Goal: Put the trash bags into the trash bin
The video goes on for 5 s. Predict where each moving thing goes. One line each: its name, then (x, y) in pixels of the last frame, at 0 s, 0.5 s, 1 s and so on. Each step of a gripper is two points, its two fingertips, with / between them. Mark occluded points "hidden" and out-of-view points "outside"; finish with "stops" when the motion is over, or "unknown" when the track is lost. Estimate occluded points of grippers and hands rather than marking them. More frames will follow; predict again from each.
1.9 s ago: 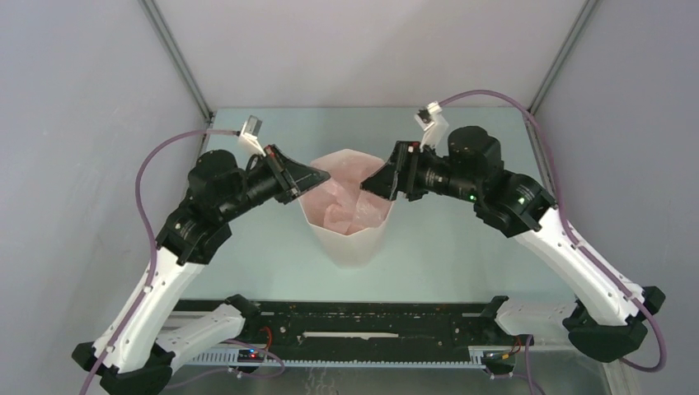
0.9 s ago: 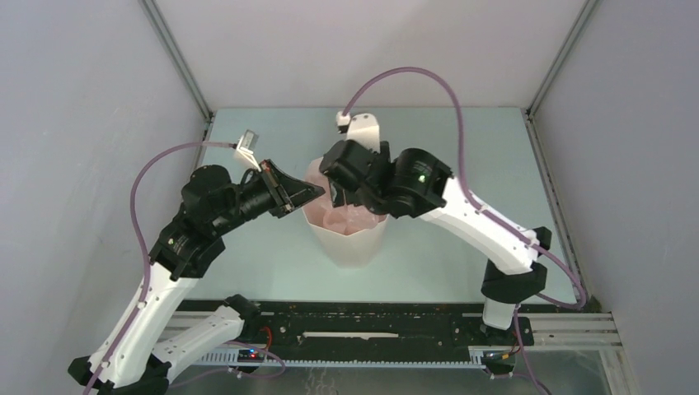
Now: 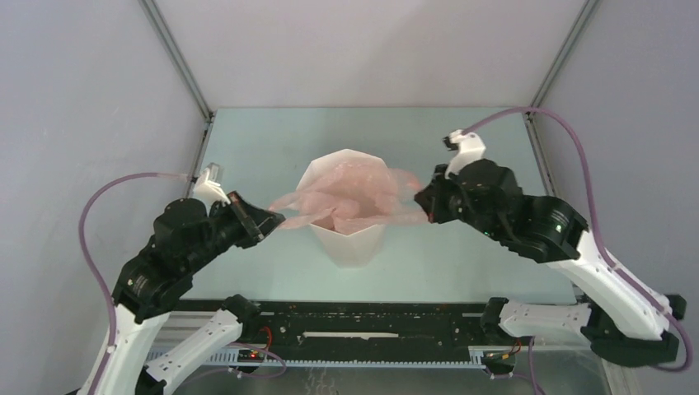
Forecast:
robot's left gripper: (283, 215)/(283, 215) (245, 218)/(250, 216) (275, 231)/(281, 207) (315, 227)/(315, 194) (321, 198)/(326, 175) (291, 187)/(291, 187) (279, 241)/(279, 241) (268, 231)/(268, 231) (266, 240)/(266, 240) (273, 237)/(273, 237) (258, 230)/(279, 223)
robot's right gripper: (417, 195)/(417, 195) (406, 208)/(406, 208) (405, 208)/(405, 208) (399, 212)/(399, 212) (398, 214)/(398, 214) (401, 210)/(401, 210) (411, 209)/(411, 209) (424, 208)/(424, 208) (419, 222)/(419, 222) (427, 218)/(427, 218) (415, 217)/(432, 212)

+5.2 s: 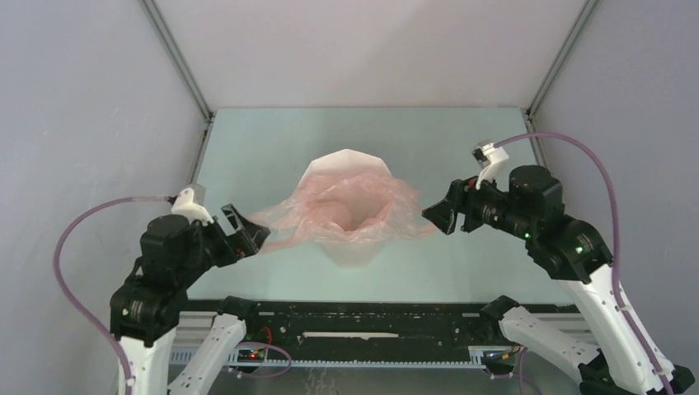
pink plastic trash bag: (345, 211) (345, 211) (345, 210) (346, 208) (346, 203) (344, 195) (343, 184) (344, 189) (343, 193) stops
robot's left gripper: (239, 238)/(267, 228) (247, 217)/(277, 212) (261, 210)/(284, 206) (267, 214)/(292, 211) (278, 203)/(282, 202) (286, 165)/(286, 165) (285, 151)/(285, 151) (293, 183)/(293, 183) (276, 204)/(297, 194) (256, 221)/(282, 205) (269, 234)/(288, 218)
robot's right gripper: (424, 210)/(445, 202) (404, 188)/(426, 175) (395, 183)/(409, 174) (388, 172)/(392, 170) (391, 159)/(391, 159) (392, 146)/(392, 146) (398, 142)/(398, 142) (397, 169)/(397, 169) (400, 169)/(413, 174) (403, 197)/(421, 203) (400, 220)/(406, 222)

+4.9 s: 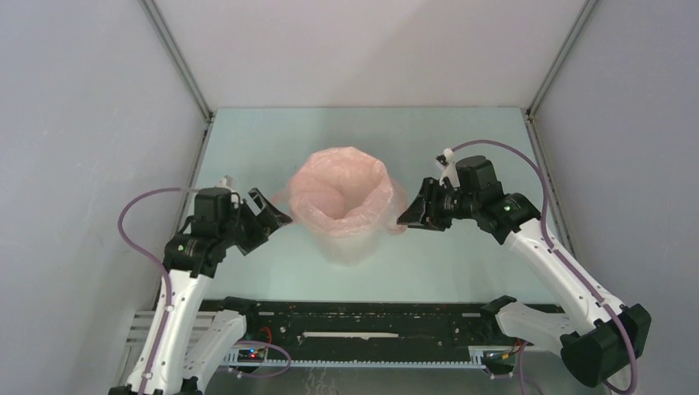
pink plastic trash bag: (342, 195) (342, 196) (342, 196) (346, 199) (352, 200) (366, 199) stops
white faceted trash bin: (345, 205) (345, 205) (345, 205) (345, 205) (351, 205) (365, 203) stops
robot's left gripper: (267, 236)/(288, 219) (270, 236)/(291, 218) (250, 226)/(272, 205) (288, 225)/(291, 223) (317, 240)/(318, 240) (335, 245)/(336, 244) stops
robot's right gripper: (399, 220)/(408, 224) (398, 223)/(402, 224) (396, 221)/(404, 223) (394, 223)/(396, 224) (396, 227)/(397, 227) (435, 207)/(456, 213) (400, 166)/(421, 161) (347, 198)/(358, 194) (352, 186)/(375, 180) (343, 217)/(367, 208) (348, 208)/(375, 198)

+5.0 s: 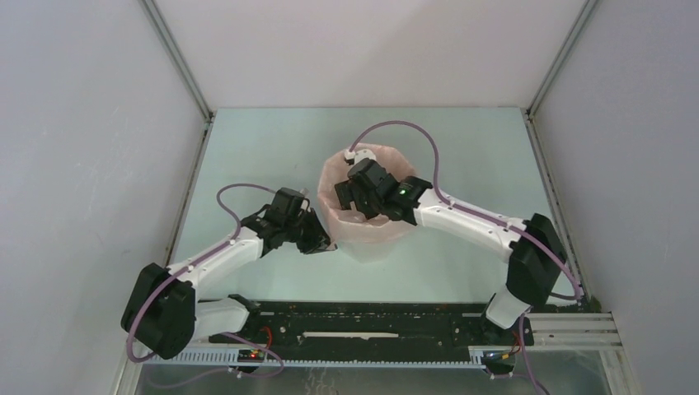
pink plastic trash bag: (367, 197) (362, 193) (362, 192) (362, 188) (363, 188) (364, 188) (364, 188) (388, 166) (425, 137) (441, 124) (446, 121)
white faceted trash bin: (367, 202) (362, 198) (362, 196) (362, 192) (363, 191) (363, 191) (363, 191) (385, 172) (424, 144) (440, 130) (444, 127)
robot's left gripper: (335, 247)/(335, 247) (336, 244)/(336, 244) (336, 244)/(336, 244) (335, 244)/(336, 243) (330, 245)/(336, 242) (308, 246)/(326, 240) (299, 252)/(318, 236) (343, 228)/(359, 215) (387, 195)/(402, 180) (394, 191)/(409, 175) (296, 145)/(317, 138)
robot's right gripper: (347, 213)/(374, 203) (342, 214)/(368, 204) (347, 216)/(374, 205) (347, 222)/(373, 211) (343, 189)/(372, 180) (349, 168)/(376, 161) (425, 178)/(455, 172) (458, 200)/(488, 199) (462, 200)/(492, 201) (466, 204)/(496, 205) (478, 196)/(510, 198)

